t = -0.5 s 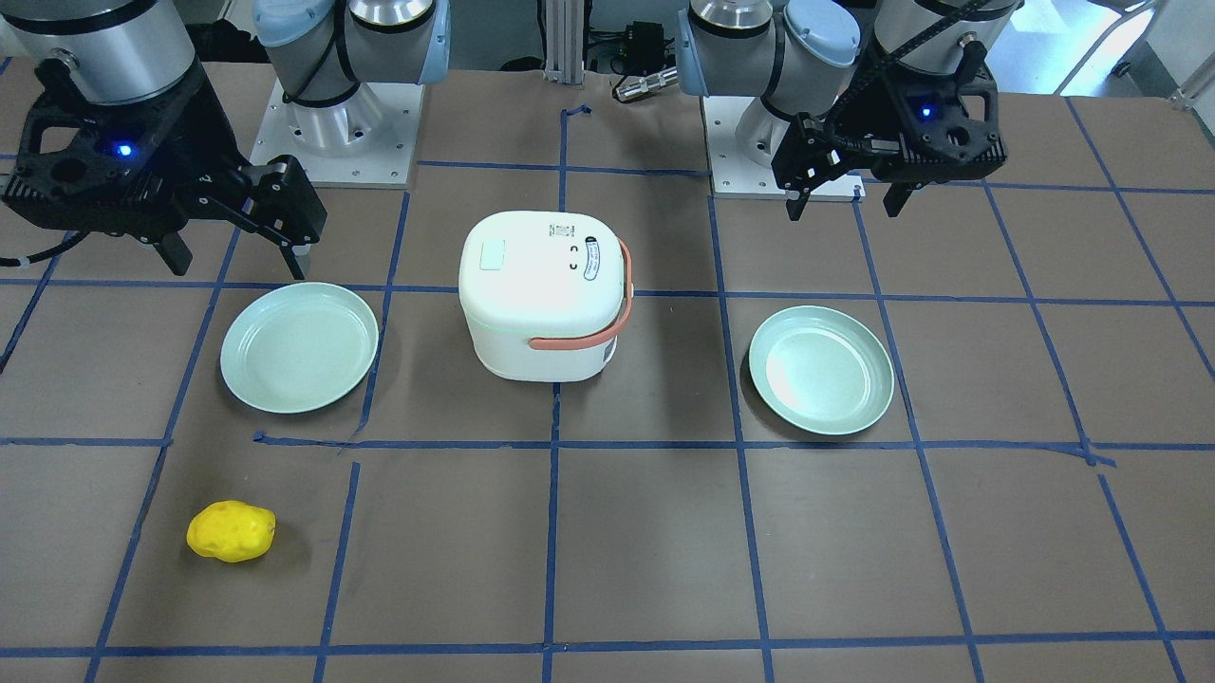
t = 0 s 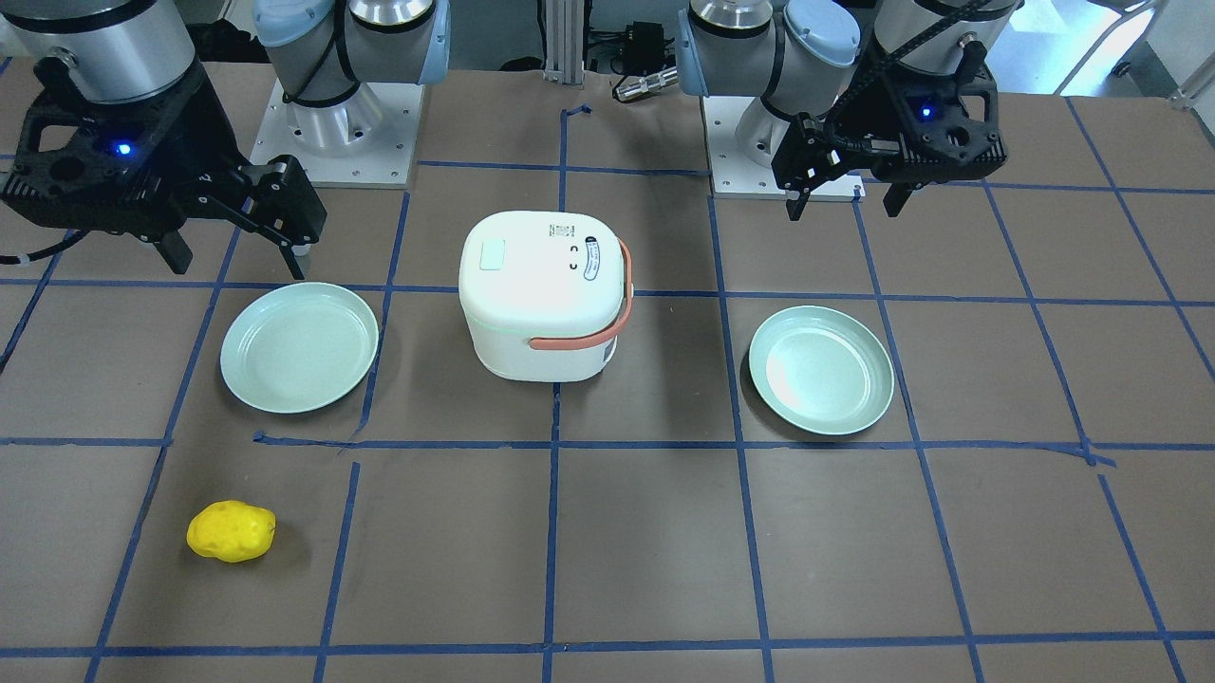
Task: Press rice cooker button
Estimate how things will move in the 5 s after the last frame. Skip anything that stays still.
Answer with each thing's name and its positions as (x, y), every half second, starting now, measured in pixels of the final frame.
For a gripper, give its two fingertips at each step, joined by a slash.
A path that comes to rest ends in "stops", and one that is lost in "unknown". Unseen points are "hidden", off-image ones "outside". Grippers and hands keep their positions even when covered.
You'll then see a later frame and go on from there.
robot's right gripper: (298, 272)/(189, 265) (298, 272)/(189, 265) (298, 272)/(189, 265) (311, 270)/(204, 265) (327, 262)/(290, 261) (417, 245)/(417, 245) (482, 253)/(482, 253) (492, 258)/(492, 258) (488, 264)/(468, 262) (452, 268)/(371, 264) (341, 270)/(236, 263)

